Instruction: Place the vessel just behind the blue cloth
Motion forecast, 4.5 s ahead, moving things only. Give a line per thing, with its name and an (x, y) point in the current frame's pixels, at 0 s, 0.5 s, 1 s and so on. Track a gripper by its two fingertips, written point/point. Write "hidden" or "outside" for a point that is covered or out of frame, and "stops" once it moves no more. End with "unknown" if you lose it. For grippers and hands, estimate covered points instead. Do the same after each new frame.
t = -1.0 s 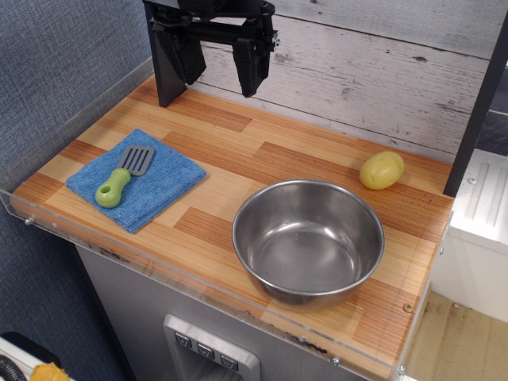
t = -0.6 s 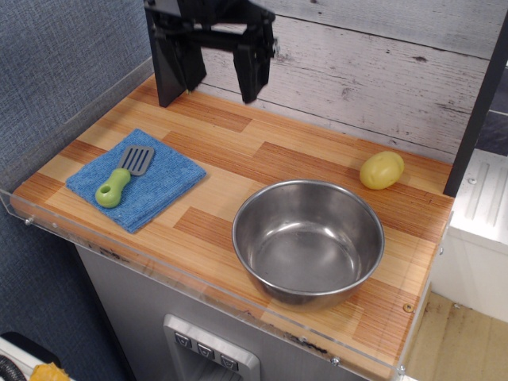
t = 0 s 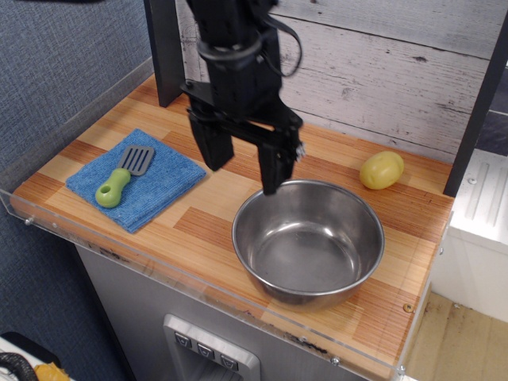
stainless steel bowl: (308, 244) (309, 245) (313, 247) (323, 255) (344, 198) (300, 80) (264, 94) (257, 116) (259, 119) (258, 122)
black robot gripper: (216, 169)/(271, 194) (223, 199)/(269, 229) (235, 219)/(265, 242) (251, 228)/(267, 244) (261, 169)/(275, 186) (225, 78)/(239, 85) (199, 95)/(213, 98) (197, 117)/(209, 119) (202, 122)/(214, 123) (193, 125)/(235, 130)

